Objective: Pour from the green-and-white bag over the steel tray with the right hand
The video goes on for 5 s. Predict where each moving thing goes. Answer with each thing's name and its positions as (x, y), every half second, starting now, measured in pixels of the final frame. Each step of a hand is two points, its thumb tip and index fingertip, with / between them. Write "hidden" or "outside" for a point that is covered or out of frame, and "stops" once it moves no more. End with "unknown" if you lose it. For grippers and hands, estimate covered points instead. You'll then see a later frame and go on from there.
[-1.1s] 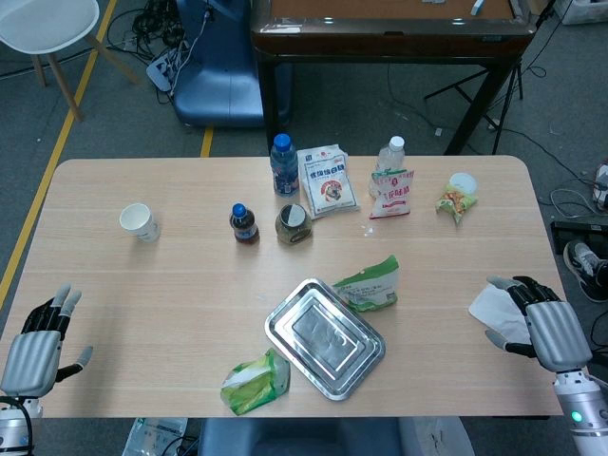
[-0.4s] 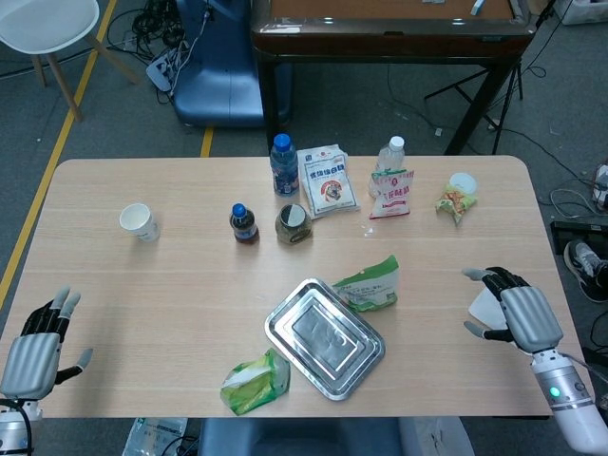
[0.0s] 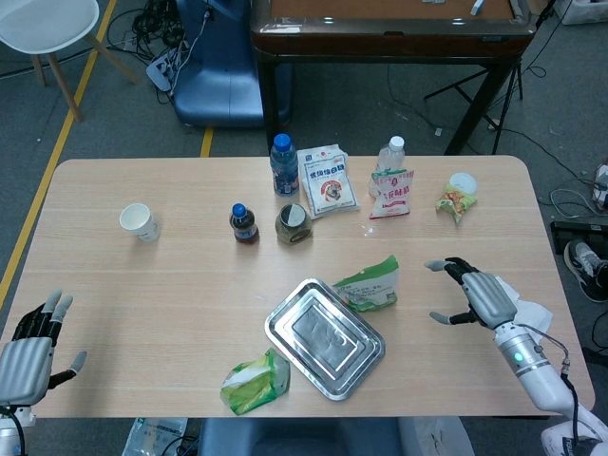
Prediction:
green-and-white bag: (371, 287) (370, 287) (369, 288) (366, 286) (365, 276) (360, 282) (353, 302) (353, 311) (355, 309) (356, 298) (364, 290)
right robot hand: (431, 314)/(426, 265) (399, 309)/(396, 265) (379, 310)/(381, 266) (373, 301)/(376, 272) (374, 285)/(371, 268) (372, 293)/(364, 272) (368, 309)/(353, 291) (364, 319)/(351, 302) (366, 316)/(352, 299) (369, 308)/(359, 287) (375, 304)/(371, 279)

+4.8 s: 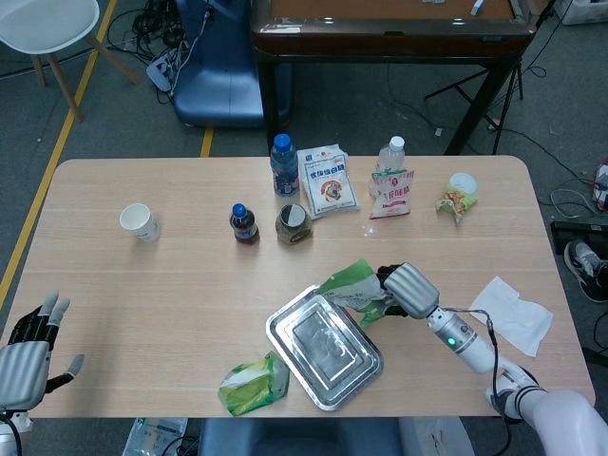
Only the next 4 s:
green-and-white bag: (359, 292) (370, 289) (373, 289) (369, 294) (374, 297) (380, 301) stops
left robot hand: (82, 356)/(68, 300) (85, 356)/(73, 299) (88, 356)/(76, 299) (89, 356)/(78, 299) stops
right robot hand: (372, 304)/(366, 280) (378, 303)/(378, 278) (378, 304)/(380, 276) (374, 310)/(375, 273) (377, 313)/(378, 272) (388, 314)/(386, 280) (384, 316)/(383, 283) (410, 320)/(408, 287) (436, 321)/(433, 287)

